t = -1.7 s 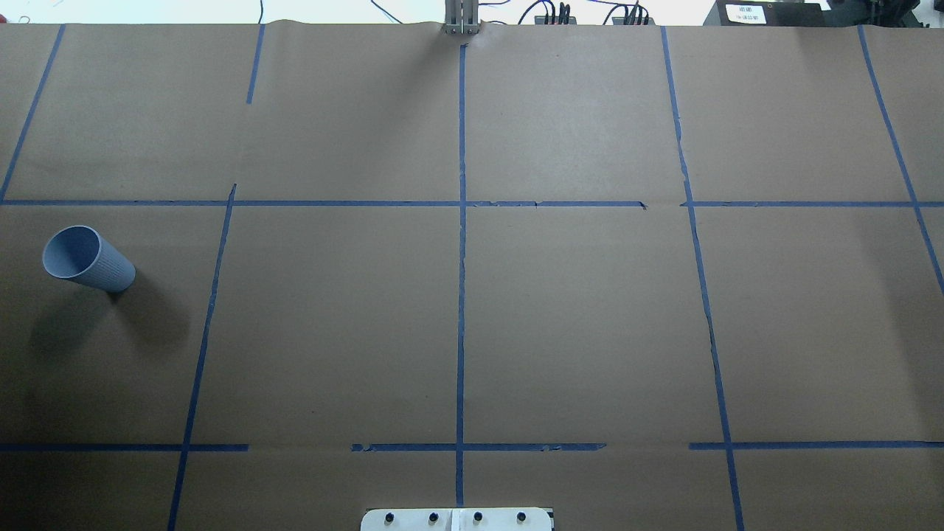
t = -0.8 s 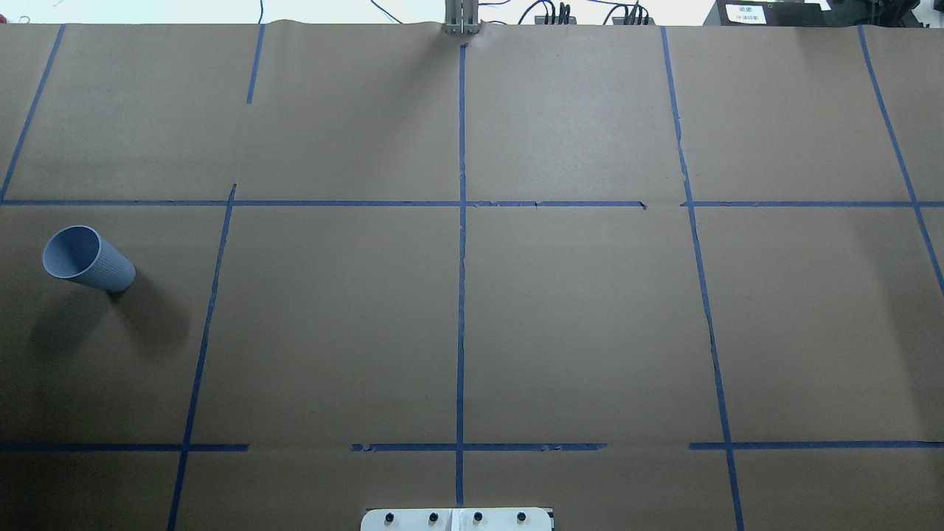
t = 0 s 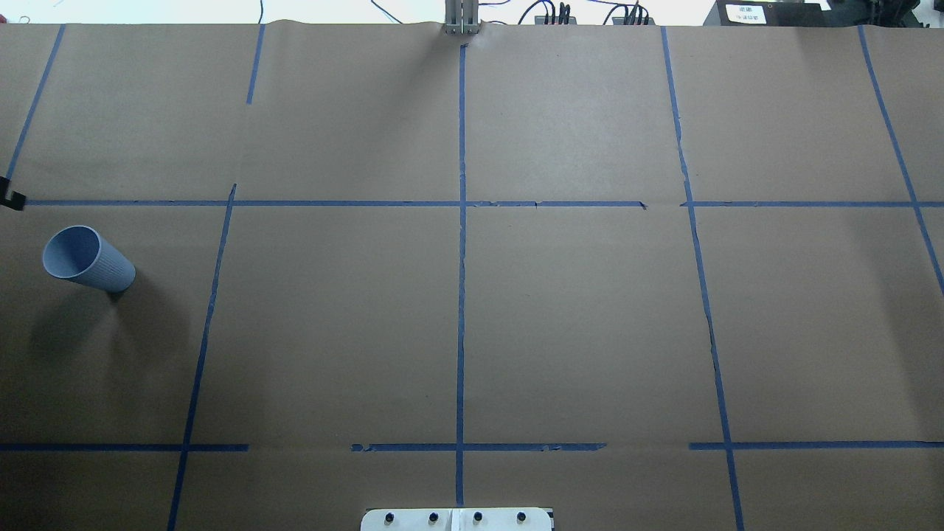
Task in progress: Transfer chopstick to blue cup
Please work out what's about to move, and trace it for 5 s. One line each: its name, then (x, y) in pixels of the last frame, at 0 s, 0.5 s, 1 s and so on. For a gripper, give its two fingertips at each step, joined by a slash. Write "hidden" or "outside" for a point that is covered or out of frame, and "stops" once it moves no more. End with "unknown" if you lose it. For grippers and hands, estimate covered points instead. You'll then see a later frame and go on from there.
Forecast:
blue cup: (89, 260) (89, 260) (89, 260) (106, 247) (199, 200) (378, 247) (428, 273) (443, 283) (454, 290) stops
robot's left gripper: outside/(27, 207) (31, 241)/(82, 244) (45, 252)/(86, 254) (80, 254)/(83, 254) (178, 196)/(181, 196) (359, 248)/(362, 248) (420, 285)/(423, 284) (431, 287)/(434, 286) (420, 288)/(449, 284) (374, 235)/(433, 220) (247, 145)/(304, 126)

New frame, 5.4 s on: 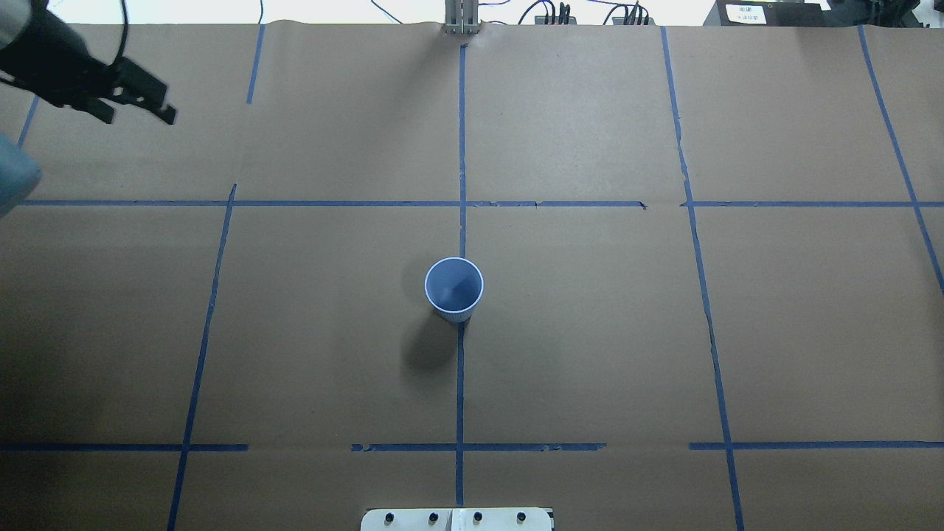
pink chopstick: hidden hidden hidden hidden hidden hidden hidden hidden hidden (690, 91) (584, 114)
robot's left gripper: (125, 121)/(180, 121) outside/(57, 142) outside/(32, 148) outside/(30, 149) outside/(30, 151) outside/(31, 151) outside/(33, 151) outside/(14, 168) outside outside outside
robot's right gripper: outside outside outside outside outside outside outside outside outside outside (548, 52)/(556, 51)

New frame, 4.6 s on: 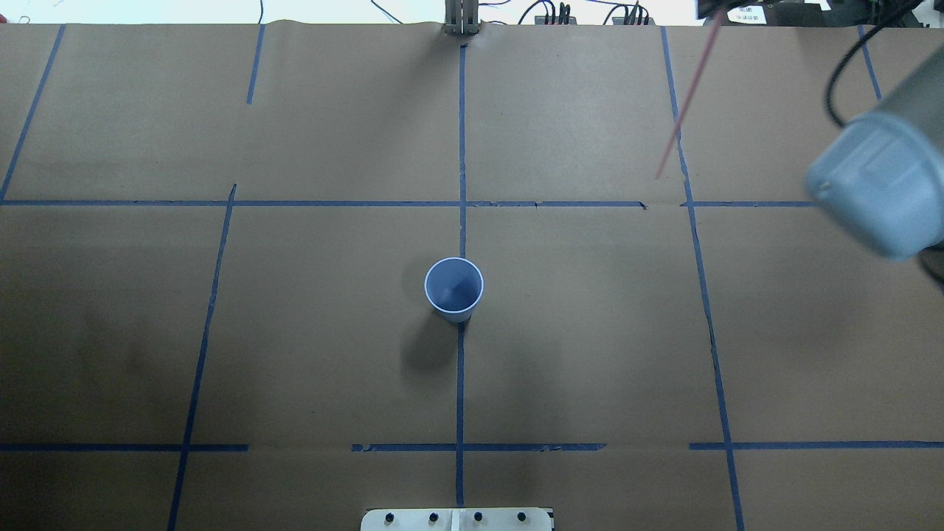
pink chopstick: (690, 91) (564, 118) (477, 150) (464, 194) (451, 238) (443, 257) stops
robot's right gripper: (698, 5)/(706, 4) (529, 60)/(537, 60) (457, 104)/(464, 103) (433, 157)/(440, 156) (430, 205)/(436, 204) (414, 212)/(451, 204) (408, 204)/(481, 189) (564, 140)/(639, 133) (827, 89)/(899, 80) outside outside

